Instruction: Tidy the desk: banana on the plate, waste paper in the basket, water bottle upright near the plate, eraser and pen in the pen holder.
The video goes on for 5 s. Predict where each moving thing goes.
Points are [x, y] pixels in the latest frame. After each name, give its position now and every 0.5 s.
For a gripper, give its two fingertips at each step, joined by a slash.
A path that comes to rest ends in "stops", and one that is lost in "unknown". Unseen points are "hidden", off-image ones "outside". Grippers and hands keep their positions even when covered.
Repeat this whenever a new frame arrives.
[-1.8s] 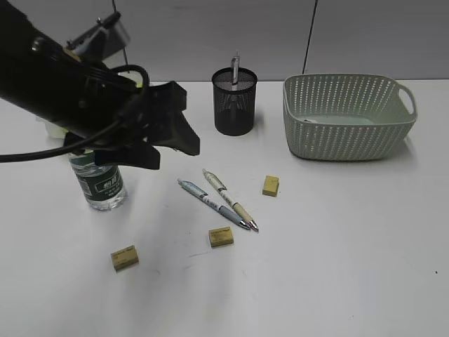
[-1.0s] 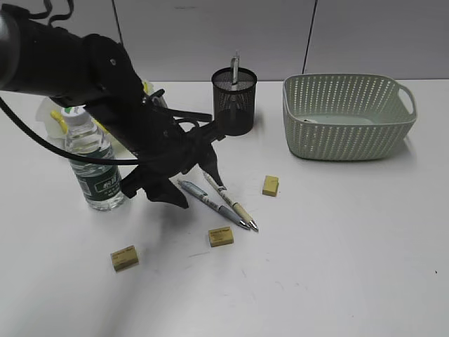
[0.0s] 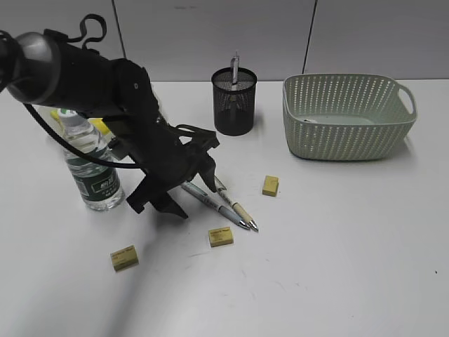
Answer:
blue-grey pen: [214, 204] [214, 204] [214, 204] [214, 204] [213, 194] [208, 152] [203, 110] [214, 23] [233, 13] [236, 61] [234, 83]
robot's left gripper: [186, 213]/[210, 191] [197, 205]/[218, 185] [194, 213]/[211, 198] [199, 206]/[215, 190] [205, 200]/[210, 196] [205, 174]/[209, 172] [196, 103]/[201, 101] [206, 9]/[211, 7] [228, 4]/[233, 4] [231, 55]/[235, 55] [228, 75]/[233, 75]

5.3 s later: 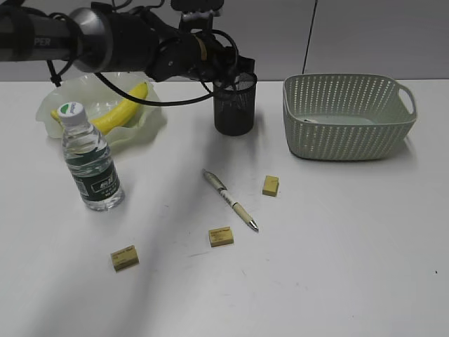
robot's left gripper: [219, 70]/[237, 71] [182, 5]/[208, 4] outside outside stops
robot's right gripper: outside outside outside outside outside outside [319, 73]/[350, 55] [223, 116]/[247, 100] [220, 181]/[243, 166] [215, 191]/[237, 177] [225, 202]/[233, 197]

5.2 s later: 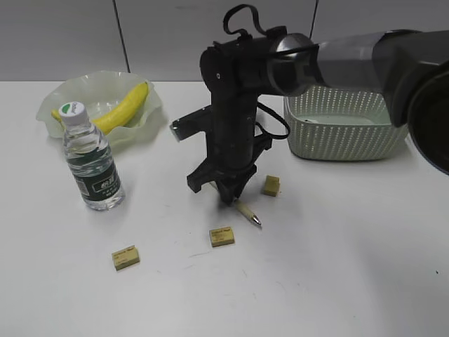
beige pen: [232, 199] [215, 41] [237, 0] [223, 37] [232, 46] [229, 72] [226, 96] stops
robot's right gripper: [226, 196]/[231, 193] [206, 30]/[213, 27] outside [221, 32]/[227, 32] [229, 50]/[234, 50] [225, 65]/[236, 64] [225, 67]/[254, 64] [271, 56]/[303, 42] [340, 50]/[373, 34] outside outside

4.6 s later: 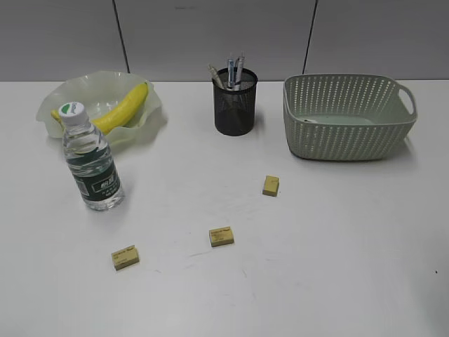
robot's left gripper: outside outside outside [50, 205]/[70, 229] [99, 225]/[114, 250] [114, 239]/[126, 264] [124, 234]/[135, 259] [120, 243]/[130, 268] [121, 253]/[126, 263] [162, 127]/[170, 135] [218, 37]/[228, 42]

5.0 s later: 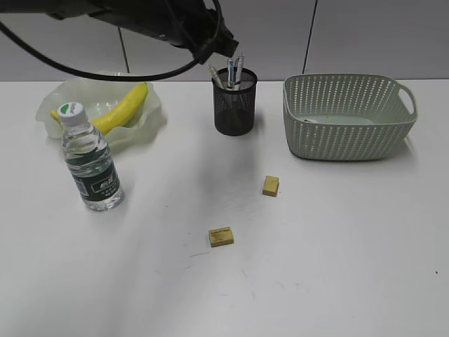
robot's left gripper: [218, 37]/[228, 42] [244, 54]/[253, 58] [242, 61]/[251, 66] [239, 68]/[252, 74] [238, 22]/[256, 31] outside outside outside outside stops
robot's right gripper: outside outside outside outside outside outside outside outside outside [426, 128]/outside [274, 102]/[302, 93]

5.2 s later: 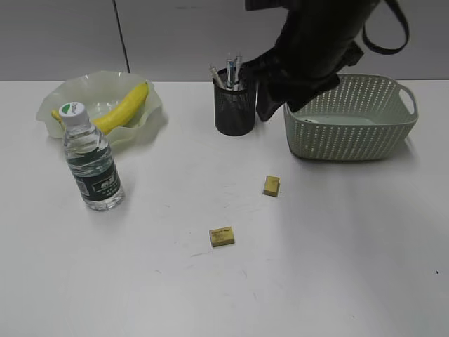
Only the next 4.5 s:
yellow eraser: [271, 185] [271, 185] [271, 185] [268, 169] [265, 146] hidden hidden hidden hidden [243, 118]
robot's right gripper: [261, 114]/[288, 108] [245, 174]/[278, 171] [248, 178]/[280, 181] [261, 191]/[273, 192] [256, 131]/[269, 130] [234, 39]/[246, 38] [227, 64]/[238, 63] [226, 69]/[241, 66] [227, 69]/[254, 65] [221, 4]/outside

